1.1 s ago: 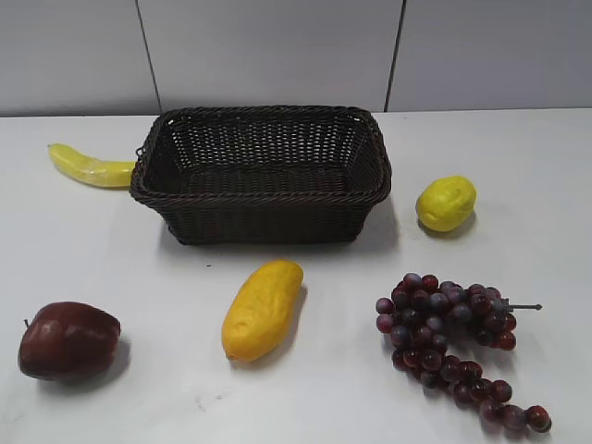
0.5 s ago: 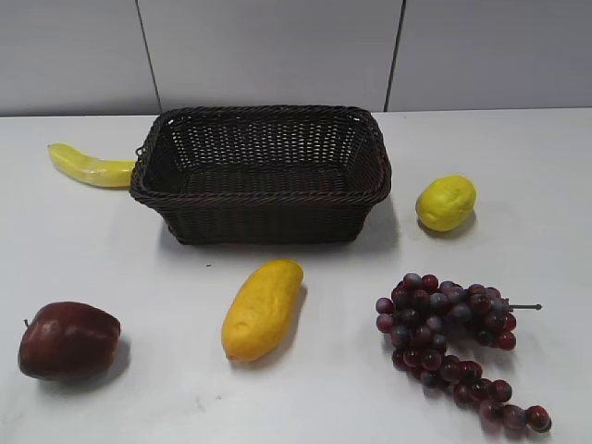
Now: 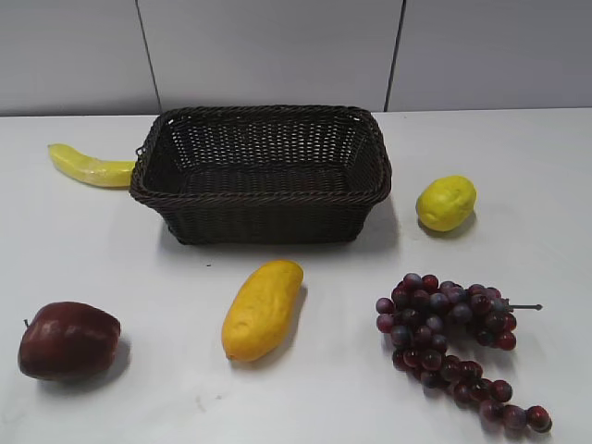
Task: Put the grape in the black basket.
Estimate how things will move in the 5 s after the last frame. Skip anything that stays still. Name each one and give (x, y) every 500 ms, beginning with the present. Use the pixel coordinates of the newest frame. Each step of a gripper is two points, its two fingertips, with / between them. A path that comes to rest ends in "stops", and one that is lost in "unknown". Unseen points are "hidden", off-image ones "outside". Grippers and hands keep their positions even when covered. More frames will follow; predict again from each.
bunch of dark red grapes: (452, 343) (452, 343) (452, 343) (453, 342) (456, 338) (413, 233) (311, 76) (252, 60) (260, 137) (255, 168) (255, 168)
robot's right gripper: outside (590, 277)/outside (502, 285)/(533, 246) (463, 330)/(473, 278) (458, 321)/(461, 299) (447, 239)/(453, 218) outside outside (261, 140)/(276, 136) (270, 133)/(306, 115) (393, 57)/(437, 51)

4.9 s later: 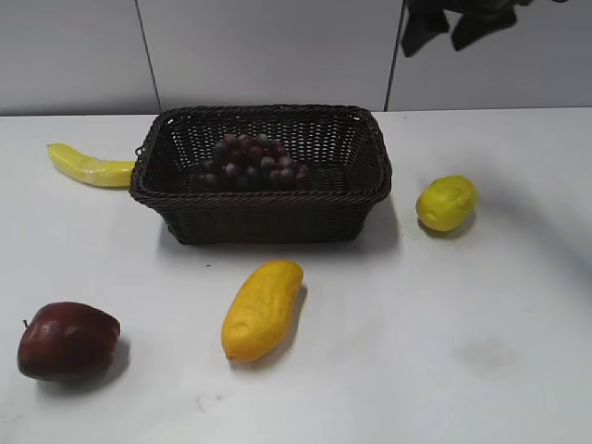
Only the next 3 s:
robot's right gripper: (367, 47)/(409, 41) (464, 75)/(512, 68) (553, 109)/outside outside outside outside outside

